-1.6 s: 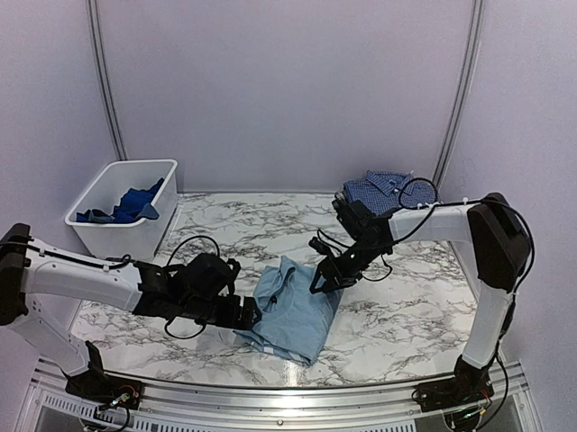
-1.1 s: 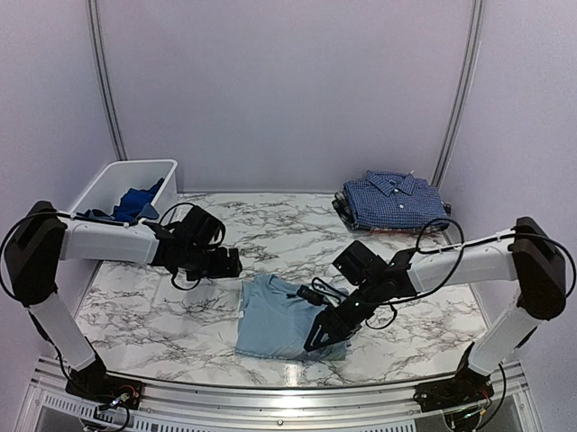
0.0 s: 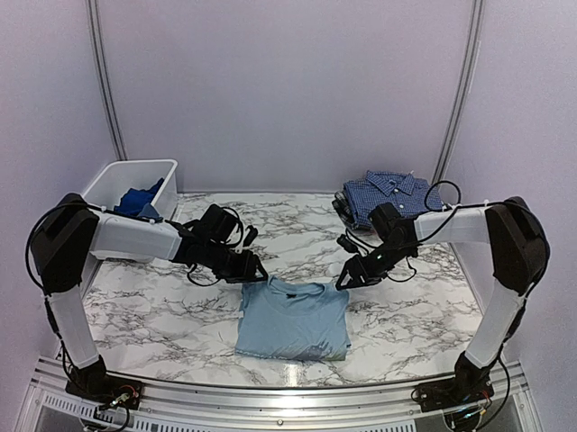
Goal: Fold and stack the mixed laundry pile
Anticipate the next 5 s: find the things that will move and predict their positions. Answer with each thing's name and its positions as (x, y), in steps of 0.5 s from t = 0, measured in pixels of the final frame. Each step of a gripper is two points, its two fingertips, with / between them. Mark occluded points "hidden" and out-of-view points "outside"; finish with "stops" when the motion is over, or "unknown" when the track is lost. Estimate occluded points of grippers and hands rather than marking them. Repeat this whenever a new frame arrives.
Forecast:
light blue t-shirt: (293, 320) (293, 319) (293, 318) (293, 314) (292, 313) (292, 310) (292, 308) stops
robot's left gripper: (256, 279)/(267, 278) (262, 277)/(263, 277) (253, 279)/(253, 279) (245, 279)/(245, 279) (240, 276)/(240, 276) (219, 265)/(242, 263) (247, 288)/(261, 286) (239, 253)/(262, 254) (325, 290)/(340, 314) (340, 323)/(346, 339) (344, 323)/(344, 324)
robot's right gripper: (337, 287)/(349, 286) (342, 290)/(344, 289) (341, 282)/(341, 282) (336, 273)/(336, 273) (334, 271)/(334, 271) (334, 250)/(340, 250) (314, 282)/(318, 282) (317, 239)/(326, 241) (367, 259)/(377, 265) (379, 274)/(387, 283) (364, 297)/(374, 315)

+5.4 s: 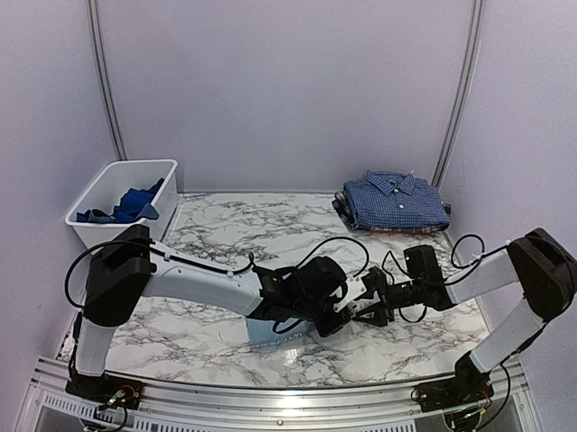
light blue t-shirt: (294, 303) (294, 303) (294, 297) (303, 262) (321, 217) (338, 195) (354, 184) (370, 179) (383, 184) (396, 190) (397, 191)
robot's left gripper: (349, 314)/(350, 316) (347, 315)/(347, 317) (334, 299)/(347, 323) (269, 253)/(303, 272) (264, 265)/(297, 283) (262, 268)/(294, 287) (266, 270)/(297, 290) (266, 270)/(297, 290) (262, 268)/(293, 288) (248, 242)/(281, 258) (214, 194)/(249, 196)
robot's right gripper: (344, 295)/(353, 316) (325, 293)/(330, 306) (320, 287)/(320, 287) (322, 236)/(322, 236) (342, 199)/(342, 199) (348, 181)/(349, 181) (363, 154)/(364, 154) (386, 166)/(386, 166) (418, 178)/(418, 178) (420, 193)/(423, 194) (434, 190)/(443, 194)

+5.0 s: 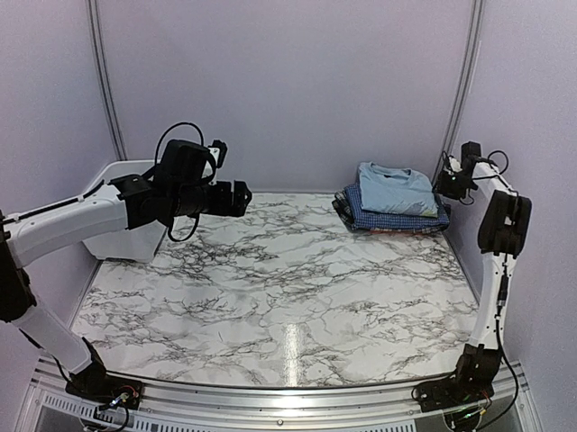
royal blue pleated skirt: hidden hidden (132, 207) (131, 206) (130, 204) (129, 201) (129, 186) (131, 146) (167, 123) (271, 153) (303, 289)
robot's left gripper: (215, 194)/(250, 196) (205, 196)/(237, 190) (202, 194)/(234, 188) (128, 166)/(160, 151) (116, 184)/(142, 170) (139, 213)/(148, 208) (135, 145)/(135, 144) (132, 79)/(132, 79) (176, 41)/(176, 41) (241, 42)/(242, 41) (178, 242)/(204, 225)
robot's right gripper: (433, 191)/(442, 194) (433, 166)/(452, 175) (412, 153)/(434, 162) (414, 169)/(440, 173) (414, 180)/(441, 184) (408, 189)/(433, 195) (413, 186)/(436, 194) (412, 180)/(432, 190) (412, 179)/(430, 190) (406, 184)/(423, 194) (372, 239)/(386, 242)

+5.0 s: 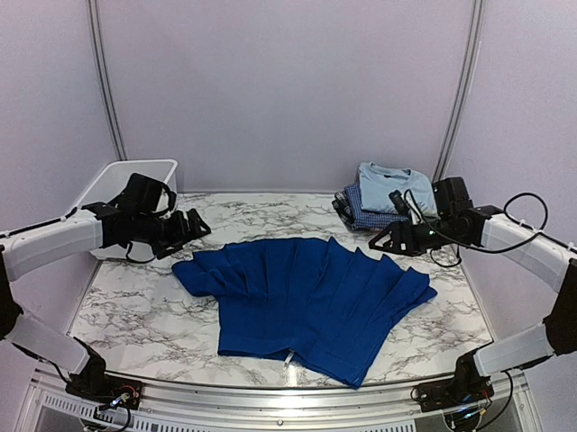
royal blue pleated skirt: (305, 300) (303, 296) (302, 290) (301, 285) (301, 285) (301, 285) (305, 285) (306, 283) (308, 281) stops
robot's left gripper: (182, 246)/(209, 230) (209, 290)/(233, 290) (210, 249)/(232, 245) (214, 272)/(242, 274) (191, 294)/(218, 290) (192, 302)/(214, 294) (217, 287)/(221, 286) (221, 277)/(221, 277) (237, 275)/(237, 275) (210, 264)/(235, 271) (227, 278)/(238, 303)
robot's right gripper: (369, 245)/(383, 247) (345, 304)/(359, 305) (325, 305)/(335, 305) (348, 266)/(357, 267) (317, 333)/(320, 317) (311, 369)/(309, 348) (297, 364)/(297, 364) (319, 307)/(319, 306) (329, 308)/(329, 308) (329, 314)/(329, 313) (328, 316)/(328, 316)

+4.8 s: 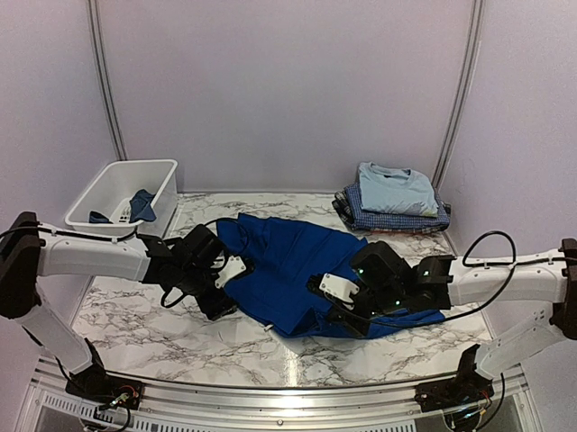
royal blue pleated skirt: (309, 279) (309, 279) (309, 279) (311, 279) (313, 279) (309, 274) (298, 292) (291, 293) (296, 290) (303, 288) (308, 283)
robot's left gripper: (221, 286)/(235, 310) (231, 276)/(238, 303) (230, 275)/(235, 305) (234, 272)/(238, 290) (251, 264)/(251, 265) (233, 259)/(241, 275) (183, 219)/(215, 230) (228, 258)/(247, 265) (217, 257)/(238, 260) (213, 251)/(233, 252) (223, 296)/(229, 297)
robot's right gripper: (328, 318)/(328, 318) (328, 316)/(328, 316) (328, 316)/(328, 316) (328, 316)/(328, 316) (328, 315)/(328, 315) (325, 312)/(326, 312) (246, 314)/(249, 303) (310, 254)/(319, 249) (332, 294)/(338, 293) (335, 281)/(344, 279) (312, 243)/(321, 241)

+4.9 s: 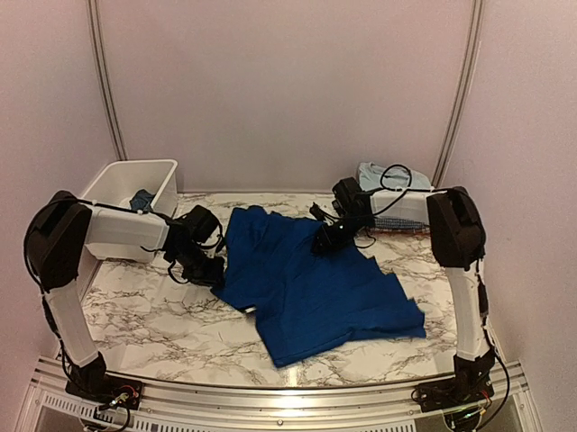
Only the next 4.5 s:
royal blue pleated skirt: (308, 285) (307, 271) (307, 271) (307, 271) (313, 246) (326, 197) (305, 181) (285, 179) (282, 220) (282, 282)
robot's left gripper: (218, 285)/(224, 286) (211, 305)/(231, 298) (234, 325)/(247, 317) (252, 326)/(261, 321) (272, 279)/(272, 279) (251, 82)/(251, 82) (245, 116)/(245, 115) (222, 139)/(222, 139) (213, 309)/(213, 309) (174, 308)/(198, 294)
robot's right gripper: (315, 252)/(323, 251) (339, 234)/(355, 234) (375, 315)/(391, 322) (370, 317)/(381, 324) (369, 269)/(369, 269) (398, 78)/(398, 78) (359, 108)/(359, 108) (361, 128)/(361, 128) (360, 314)/(360, 314) (369, 268)/(383, 273)

